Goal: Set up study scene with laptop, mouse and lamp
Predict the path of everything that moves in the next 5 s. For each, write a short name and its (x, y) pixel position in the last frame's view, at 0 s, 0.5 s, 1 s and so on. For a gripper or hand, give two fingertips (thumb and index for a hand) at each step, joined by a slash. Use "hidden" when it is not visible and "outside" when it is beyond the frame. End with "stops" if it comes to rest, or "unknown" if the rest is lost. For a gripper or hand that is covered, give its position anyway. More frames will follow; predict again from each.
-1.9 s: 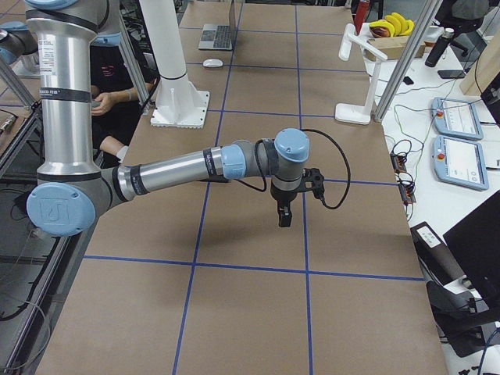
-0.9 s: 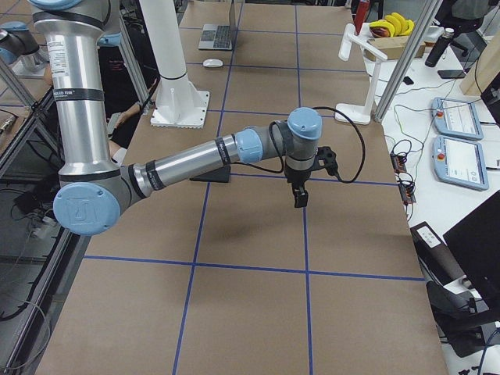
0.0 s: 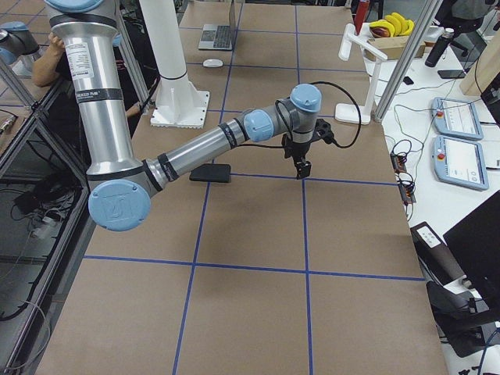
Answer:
hand on the left: (61, 41)/(56, 34) (63, 43)/(56, 31) (64, 44)/(56, 28) (61, 41)/(51, 27) (59, 42)/(51, 33) (63, 50)/(59, 47) (67, 58)/(67, 62) (65, 59)/(65, 65) stops
robot's left gripper: outside outside outside outside outside outside (239, 1)/outside (242, 3)/(232, 2) (242, 4)/(232, 2) (239, 1)/outside (235, 0)/outside

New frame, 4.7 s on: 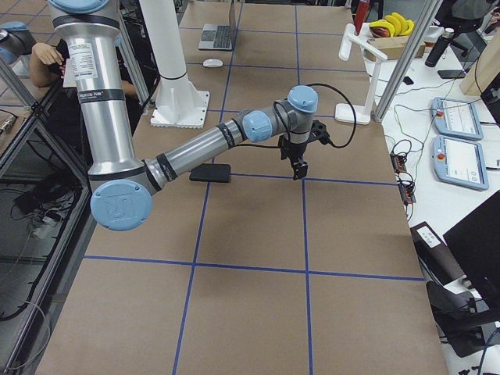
hand on the left: (61, 59)/(61, 65) (62, 59)/(62, 66) (64, 60)/(64, 66) (70, 55)/(70, 62) (73, 53)/(75, 59) outside outside outside outside outside outside
robot's left gripper: outside (233, 1)/outside (230, 1)/outside (230, 2)/outside (233, 4)/(224, 1) (235, 5)/(226, 1) (237, 5)/(228, 2) (240, 6)/(232, 4) (244, 7)/(236, 4) stops

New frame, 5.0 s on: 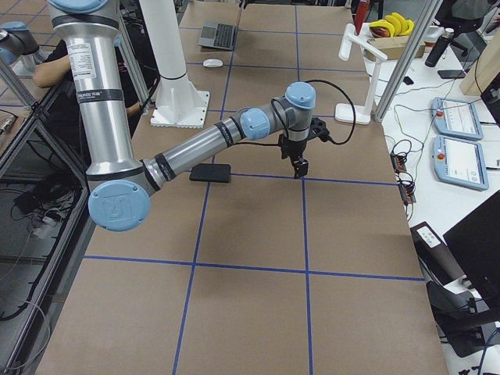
grey laptop: (220, 31) (223, 32) (225, 32) (228, 31) (232, 30) (242, 29) (255, 27) (268, 26) (275, 32) (277, 39) (277, 47)
robot's left gripper: (242, 7)/(237, 5) (241, 7)/(240, 6) (241, 6)/(240, 6) (240, 6)/(240, 5) (242, 2)/(242, 2) outside outside outside outside outside (288, 3)/(287, 3)

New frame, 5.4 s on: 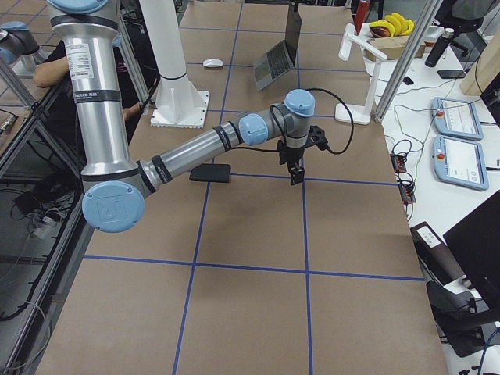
grey laptop: (279, 53) (281, 58) (283, 62) (285, 65) (288, 67) (289, 70) (288, 72) (287, 74) (287, 77) (289, 79) (291, 80)
robot's left gripper: (292, 9)/(291, 9) (301, 15)/(300, 15) (302, 19)/(301, 18) (301, 21)/(300, 21) (305, 23)/(304, 23) (308, 28)/(307, 28) (305, 36)/(304, 36) (306, 38)/(305, 38) (311, 46)/(310, 46) stops
robot's right gripper: (282, 165)/(293, 184) (283, 159)/(293, 178) (283, 157)/(294, 176) (283, 157)/(294, 176) (284, 156)/(294, 175) (284, 155)/(295, 174) (285, 155)/(296, 174) (286, 156)/(296, 175) (289, 153)/(300, 172) stops

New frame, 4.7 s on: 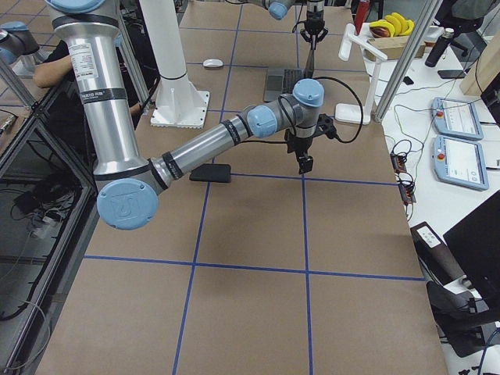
robot's left gripper: (313, 49)/(311, 49) (317, 45)/(306, 46) (308, 34)/(292, 37) (284, 21)/(272, 27) (260, 24)/(256, 30) (242, 38)/(240, 45) (232, 43)/(230, 51) stops
robot's right gripper: (290, 153)/(301, 172) (291, 153)/(302, 172) (288, 148)/(295, 169) (266, 140)/(268, 160) (232, 148)/(233, 166) (217, 148)/(217, 165) (209, 150)/(209, 167) (206, 159)/(206, 176) (203, 162)/(203, 179) (199, 164)/(200, 181) (197, 168)/(197, 180)

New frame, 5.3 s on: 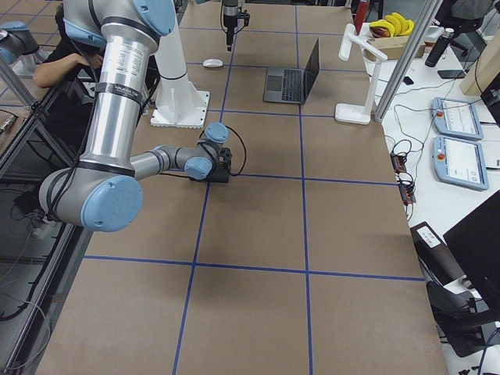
black mouse pad: (210, 173) (210, 172) (211, 171) (215, 170) (222, 168) (242, 158) (262, 147) (279, 128) (296, 107) (297, 95) (297, 87)
robot's right gripper: (196, 168)/(197, 180) (196, 170)/(196, 180) (195, 172)/(195, 175) (198, 172)/(198, 173) (208, 169)/(208, 170) (227, 154)/(227, 154) (249, 137)/(249, 137) (274, 113)/(274, 114) (284, 90)/(284, 91) (283, 81)/(284, 81) (283, 76)/(284, 77)

